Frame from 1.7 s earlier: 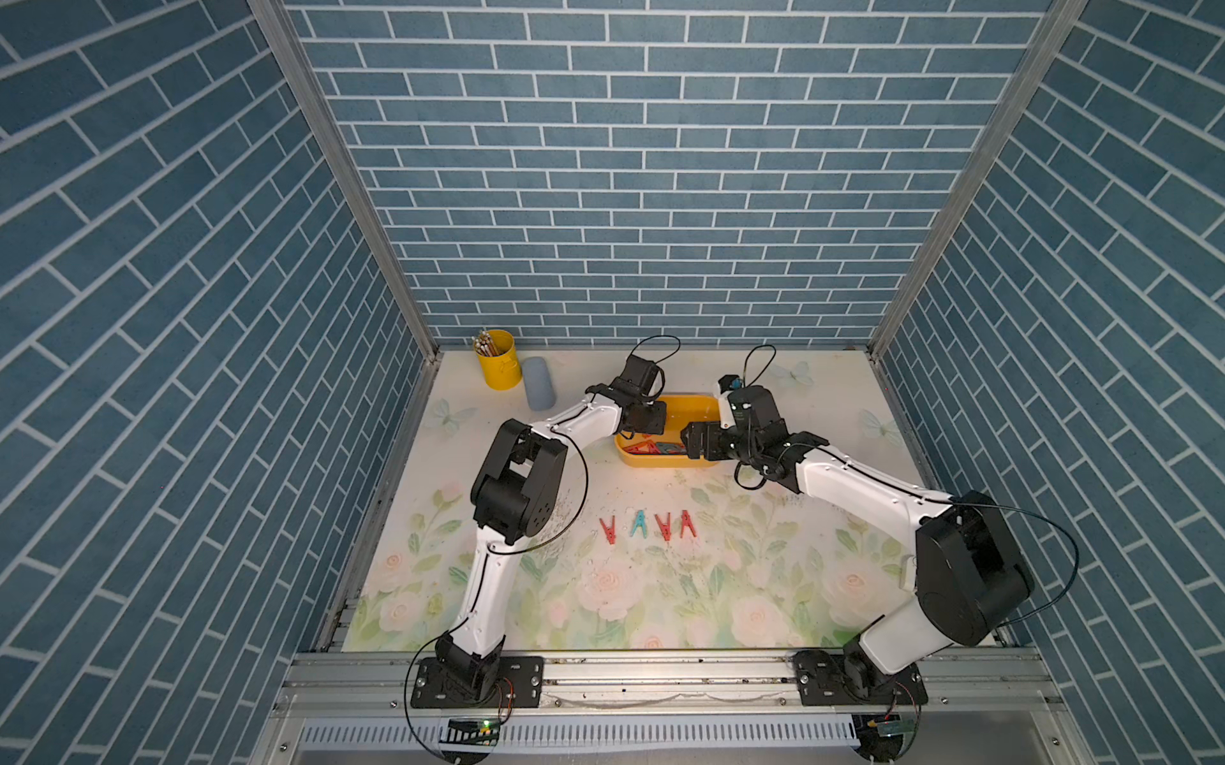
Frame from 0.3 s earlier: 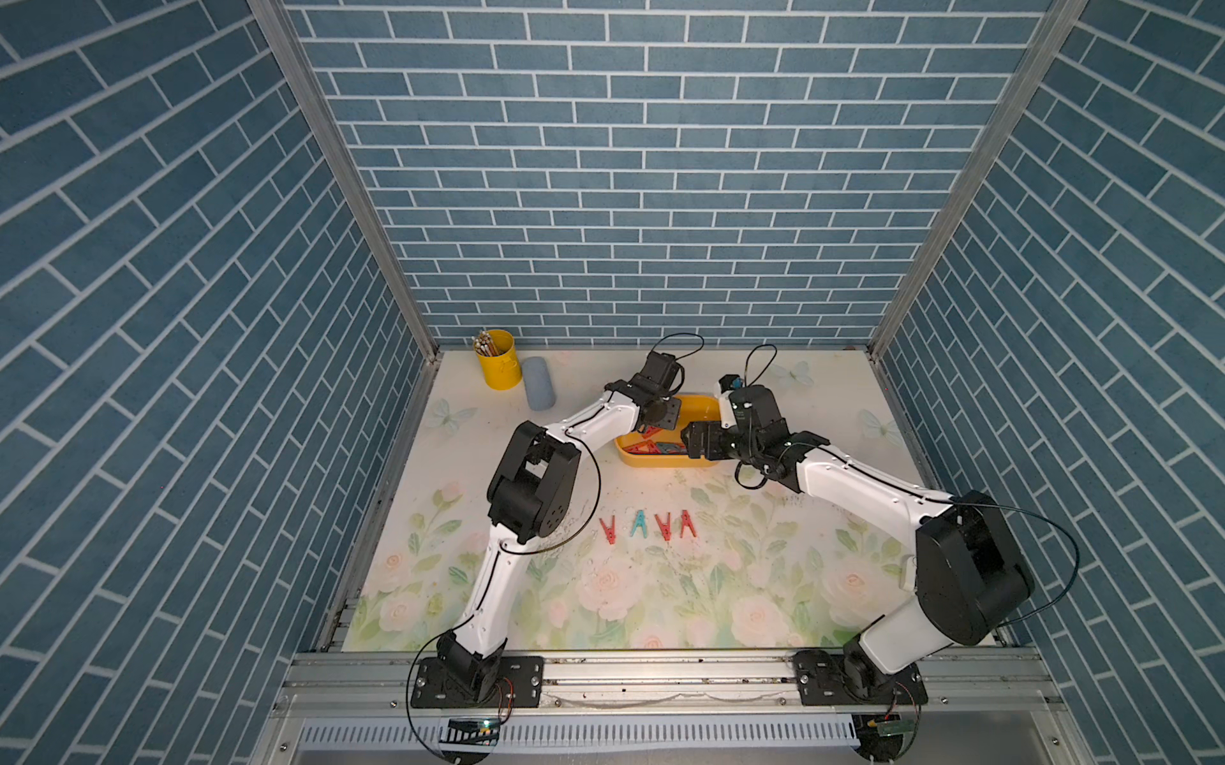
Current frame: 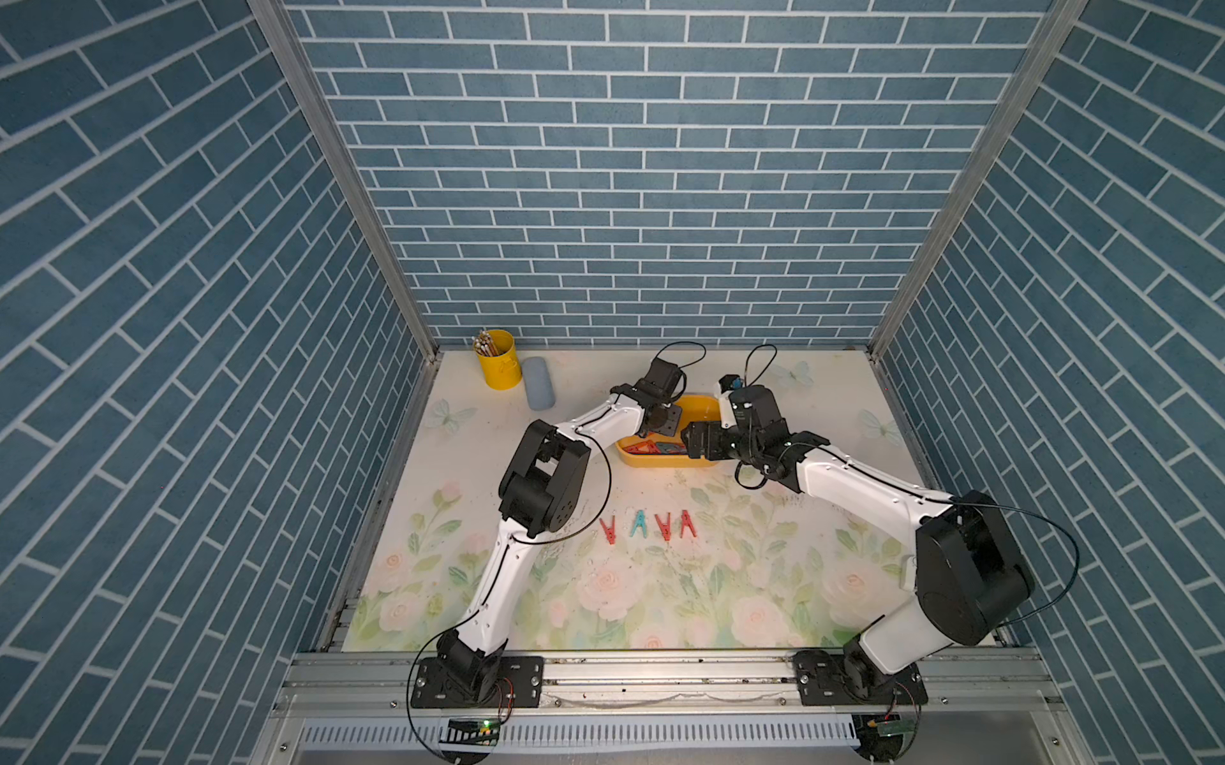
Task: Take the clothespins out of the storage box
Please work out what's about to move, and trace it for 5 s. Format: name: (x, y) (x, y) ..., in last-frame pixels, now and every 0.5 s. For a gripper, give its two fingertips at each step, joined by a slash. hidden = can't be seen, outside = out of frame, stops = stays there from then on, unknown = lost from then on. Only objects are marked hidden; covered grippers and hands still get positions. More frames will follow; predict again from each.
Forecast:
orange clothespin: (674, 436) hidden hidden hidden hidden hidden hidden hidden hidden (586, 530) (586, 530)
robot's left gripper: (656, 417)/(669, 421) (668, 427)/(680, 431) (668, 425)/(673, 427) (666, 422)/(669, 422) (647, 430)/(651, 430) (603, 480)/(607, 480) (589, 527)/(593, 526) (590, 537)/(595, 536) (584, 532)/(605, 528) (575, 492)/(621, 484) (573, 466)/(618, 457)
robot's right gripper: (683, 434)/(724, 432) (683, 434)/(724, 432) (683, 434)/(724, 432) (683, 438)/(723, 436) (675, 444)/(714, 441) (651, 459)/(688, 451) (643, 467)/(681, 459) (644, 471)/(683, 463) (641, 451)/(682, 445) (657, 424)/(679, 422) (655, 421)/(672, 419)

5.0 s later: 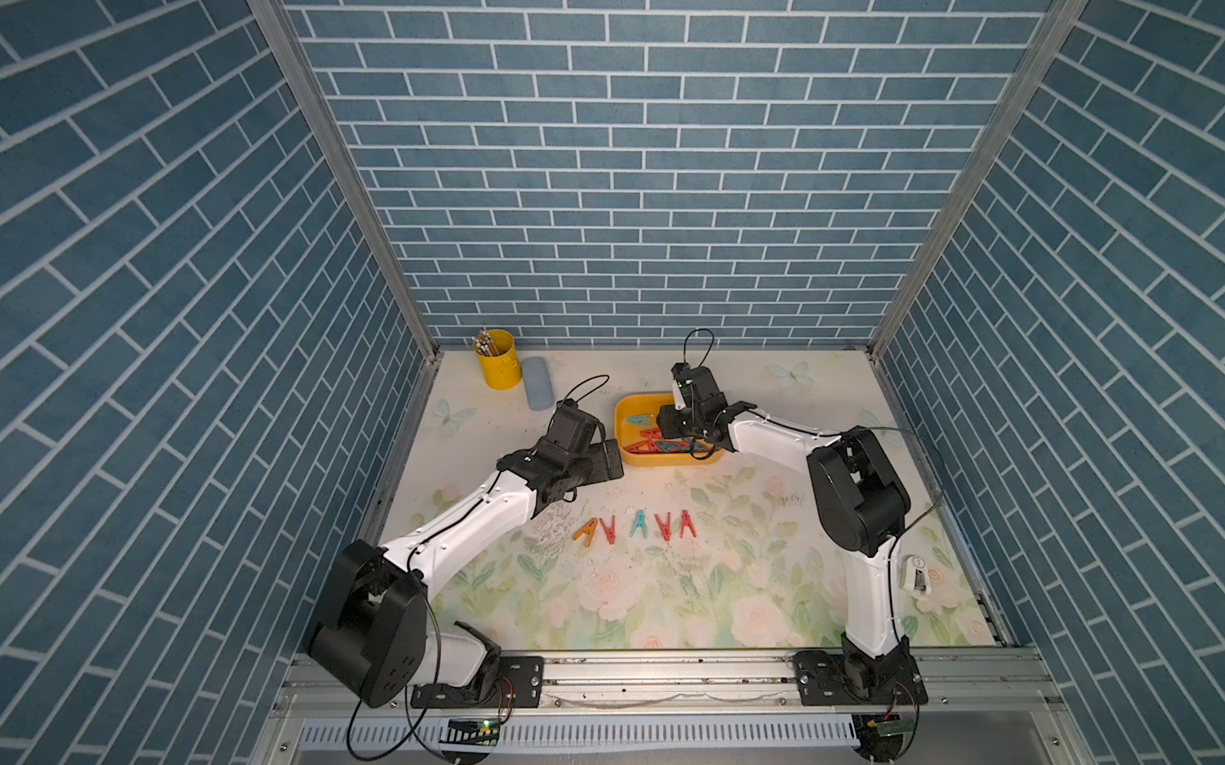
turquoise clothespin: (639, 421) (639, 421) (640, 420) (642, 419) (649, 419) (683, 456) (706, 499) (710, 522) stops
robot's left gripper: (573, 466)/(618, 457) (569, 462)/(613, 452) (567, 461)/(611, 451) (566, 461)/(610, 451) (567, 459)/(611, 448) (577, 454)/(620, 444) (588, 449)/(631, 442) (594, 451)/(637, 445) (594, 453)/(637, 447) (595, 453)/(639, 447) (609, 442)/(652, 438)
robot's right gripper: (655, 421)/(672, 419) (641, 417)/(656, 415) (640, 416)/(651, 417) (640, 415)/(644, 416) (650, 419)/(652, 419) (688, 436)/(690, 436) (709, 503)/(712, 503) (711, 522)/(713, 522) (705, 530)/(711, 529) (701, 530)/(717, 527) (685, 486)/(728, 480)

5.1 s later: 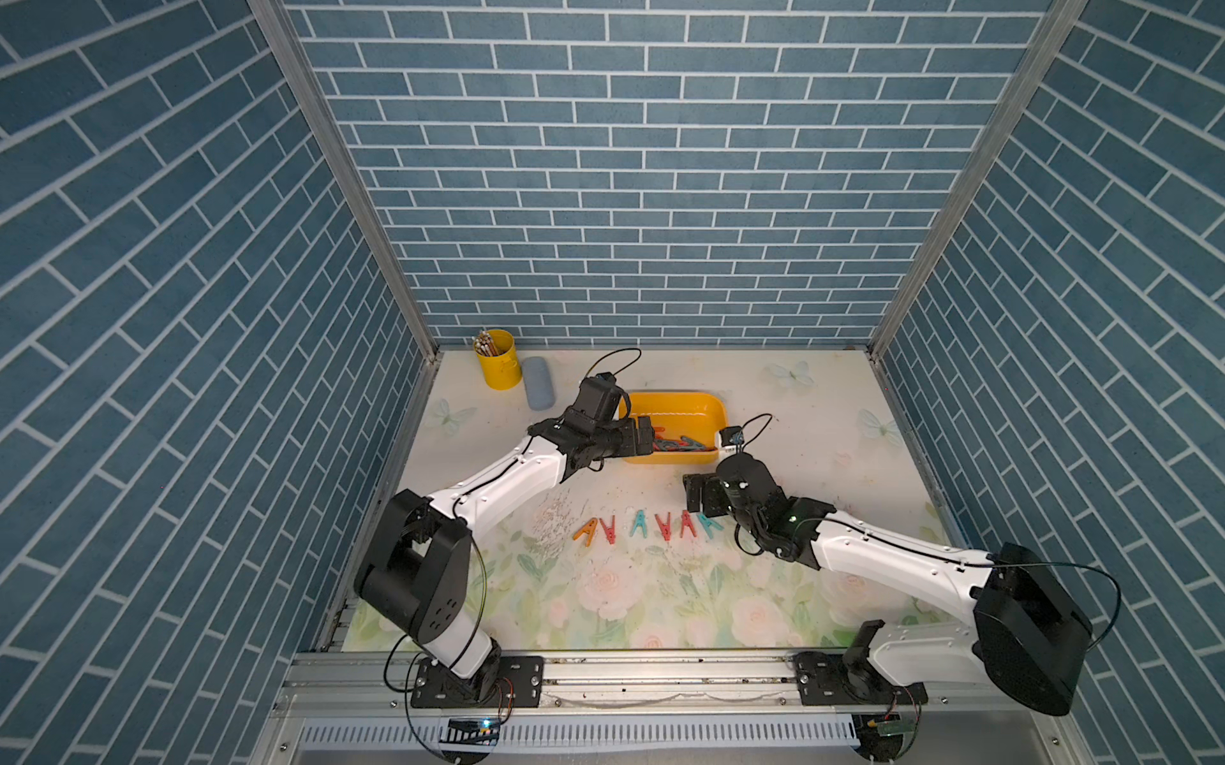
yellow storage box: (670, 426) (670, 426) (670, 426) (670, 426) (674, 434) (678, 451) (671, 443) stops
robot's left gripper: (610, 439)/(654, 435) (621, 421)/(664, 418) (604, 415)/(642, 412) (612, 424)/(626, 423) (618, 432)/(622, 431) (620, 451)/(623, 450) (620, 449)/(623, 448) (609, 439)/(617, 437) (598, 430)/(629, 423) (591, 405)/(634, 394) (585, 404)/(628, 392)
robot's right gripper: (685, 478)/(731, 472) (696, 444)/(741, 442) (689, 429)/(731, 426) (687, 429)/(728, 426) (690, 426)/(732, 423) (693, 414)/(735, 411) (696, 422)/(738, 420) (679, 435)/(720, 430) (659, 419)/(698, 416) (652, 415)/(669, 411) (649, 422)/(658, 418)

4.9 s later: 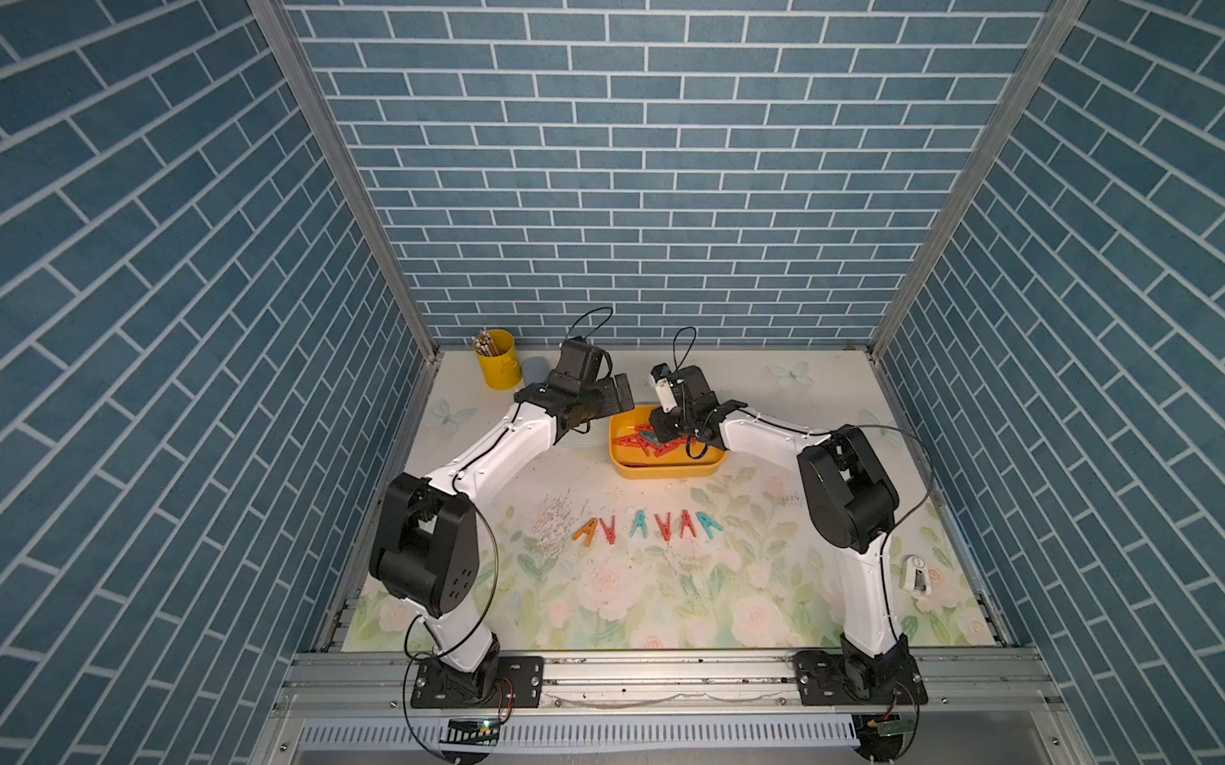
dark teal clothespin: (651, 436) (651, 436) (651, 436) (651, 437) (652, 439) (655, 442) (655, 442) (655, 442) (656, 441) (676, 437) (718, 474)
robot's left gripper: (586, 404)/(629, 392) (584, 404)/(628, 392) (584, 404)/(627, 392) (583, 407)/(626, 395) (582, 410)/(625, 397) (582, 416)/(625, 404) (583, 417)/(626, 404) (583, 418)/(626, 405) (584, 418)/(627, 406) (595, 419)/(638, 408) (621, 427)/(664, 420)
robot's right gripper: (648, 421)/(660, 417) (649, 430)/(656, 426) (647, 444)/(656, 439) (646, 439)/(650, 437) (652, 433)/(653, 432) (660, 440)/(666, 436) (659, 444)/(669, 439) (659, 443)/(668, 439) (663, 441)/(665, 441) (680, 435)/(681, 435) (725, 478)/(727, 478)

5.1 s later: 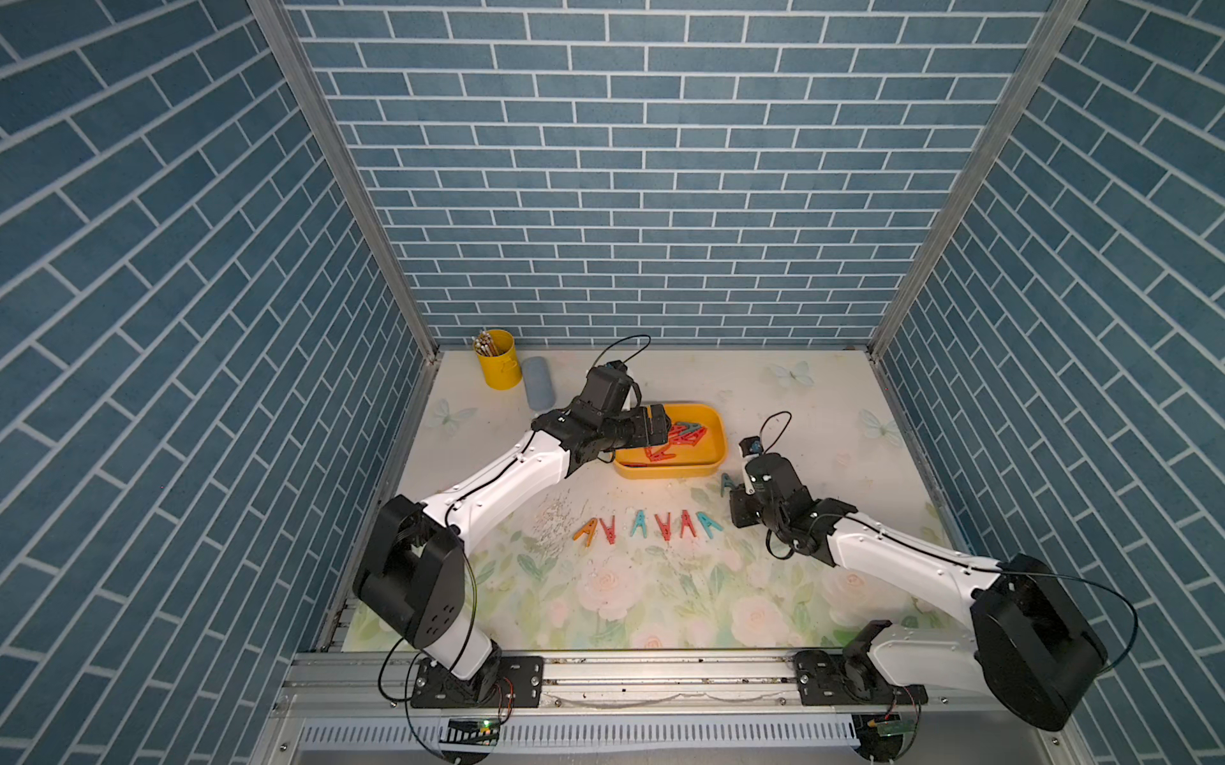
dark teal clothespin: (727, 486) (737, 518) stops
robot's right gripper: (735, 492)/(737, 492) (746, 527)/(748, 527) (740, 530)/(747, 529) (718, 497)/(743, 492) (703, 450)/(749, 442) (706, 444)/(751, 436) stops

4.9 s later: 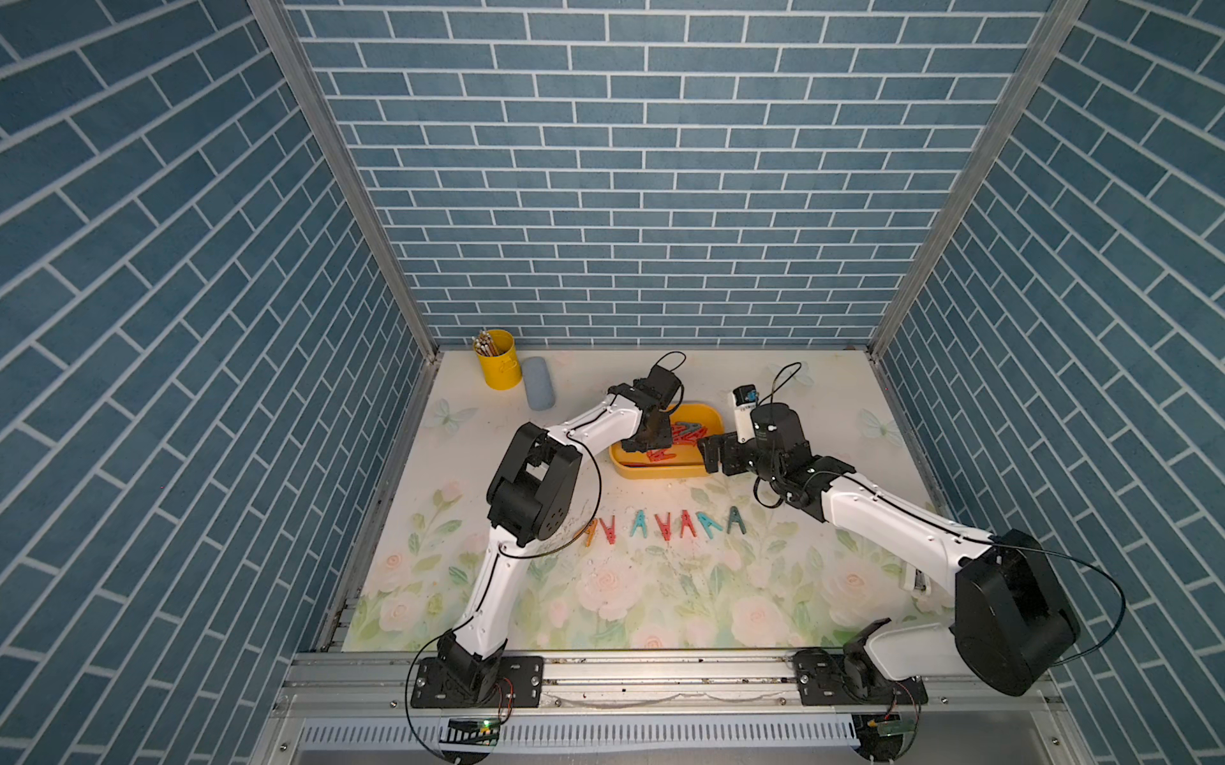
robot's left gripper: (639, 443)/(661, 440) (630, 435)/(665, 430) (641, 441)/(655, 440) (646, 444)/(653, 443) (649, 430)/(655, 429) (609, 457)/(615, 454) (558, 511)/(564, 508) (560, 531)/(565, 527) (552, 532)/(568, 522) (542, 538)/(559, 527) (534, 530)/(560, 515)
robot's right gripper: (699, 442)/(742, 433) (699, 442)/(742, 433) (698, 441)/(741, 433) (698, 441)/(741, 433) (692, 443)/(733, 434) (662, 439)/(700, 427) (641, 443)/(677, 428) stops

